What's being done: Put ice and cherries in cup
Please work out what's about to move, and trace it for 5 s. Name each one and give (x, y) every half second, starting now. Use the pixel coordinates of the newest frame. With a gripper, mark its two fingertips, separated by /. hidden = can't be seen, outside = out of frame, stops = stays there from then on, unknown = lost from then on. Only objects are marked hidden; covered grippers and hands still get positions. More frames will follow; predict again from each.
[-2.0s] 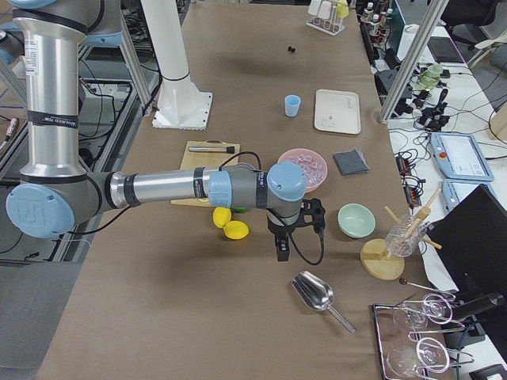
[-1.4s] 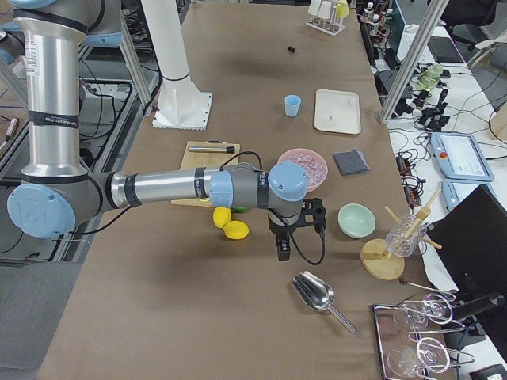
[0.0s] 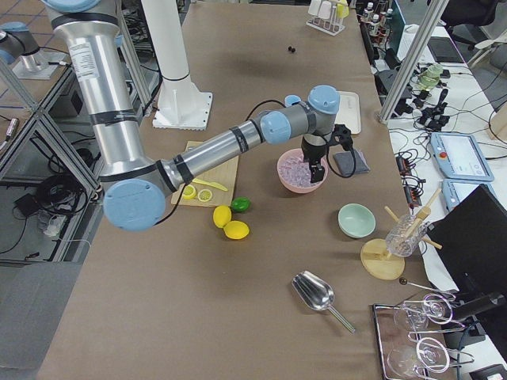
clear ice cube: (299, 175) (299, 175) (299, 175) (299, 175) (299, 175) (299, 175) (299, 175) (299, 173) (299, 166) (299, 158) (295, 127)
robot's right gripper: (306, 160)/(313, 178) (304, 151)/(311, 166) (312, 157)/(318, 172) (300, 157)/(304, 171) (293, 159)/(298, 171) (296, 164)/(302, 176) (295, 163)/(300, 176) (293, 164)/(297, 175) (292, 167)/(295, 176) (304, 146)/(307, 154) (303, 106)/(304, 113)

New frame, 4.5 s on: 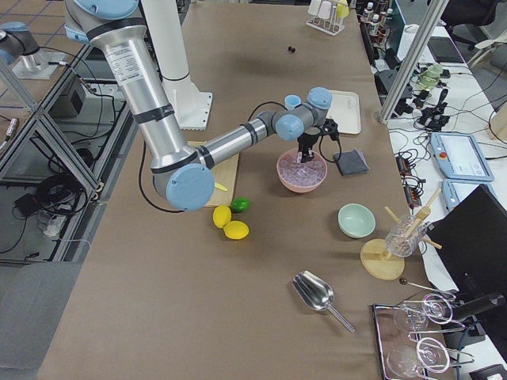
clear ice cube: (299, 160) (295, 129) (291, 98) hidden hidden hidden hidden hidden hidden hidden hidden
robot's right gripper: (303, 148)/(306, 156) (304, 108)/(305, 115) (291, 86)/(291, 92) (291, 92)/(291, 98) (292, 87)/(293, 98) (307, 109)/(312, 123) (316, 144)/(324, 158) (308, 159)/(318, 172) (295, 171)/(310, 180) (292, 176)/(305, 181) (292, 179)/(303, 183)

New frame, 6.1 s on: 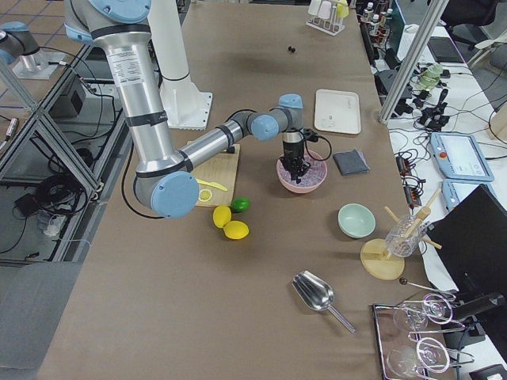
clear ice cube: (296, 181) (291, 144) (287, 110) (287, 102) (287, 97) hidden hidden hidden hidden hidden hidden
robot's left gripper: outside outside outside outside outside outside outside (293, 10)/(293, 17) (295, 28)/(293, 35) (297, 38)/(295, 45) (295, 45)/(293, 53)
robot's right gripper: (294, 181)/(298, 183) (298, 138)/(301, 141) (284, 102)/(286, 105) (284, 95)/(285, 98) (289, 92)/(290, 95) (291, 90)/(292, 94) (296, 87)/(299, 97) (322, 117)/(328, 135) (323, 179)/(333, 202) (311, 214)/(323, 240) (305, 223)/(318, 249)

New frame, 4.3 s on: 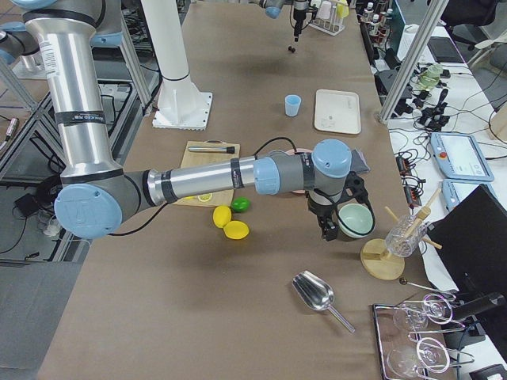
dark cherries: (292, 49) (292, 49) (292, 49) (297, 50) (303, 52) (310, 54) (306, 67) (300, 82) (295, 95) hidden hidden
robot's left gripper: (297, 35)/(294, 42) (296, 44)/(293, 51) (293, 48)/(291, 54) (292, 50)/(291, 52) (303, 48)/(302, 49) (311, 54)/(311, 56) (315, 75)/(317, 76) (304, 91)/(305, 92) (297, 93)/(301, 96) (291, 77)/(299, 85) (301, 32)/(305, 40)
robot's right gripper: (313, 209)/(325, 234) (306, 221)/(319, 248) (305, 223)/(317, 249) (305, 222)/(317, 249) (305, 221)/(316, 247) (311, 216)/(319, 243) (313, 211)/(320, 239) stops

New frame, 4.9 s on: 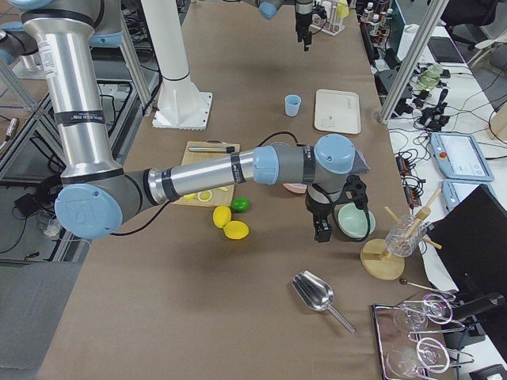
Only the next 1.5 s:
robot's left gripper: (298, 44)/(304, 52) (295, 1)/(297, 8) outside outside

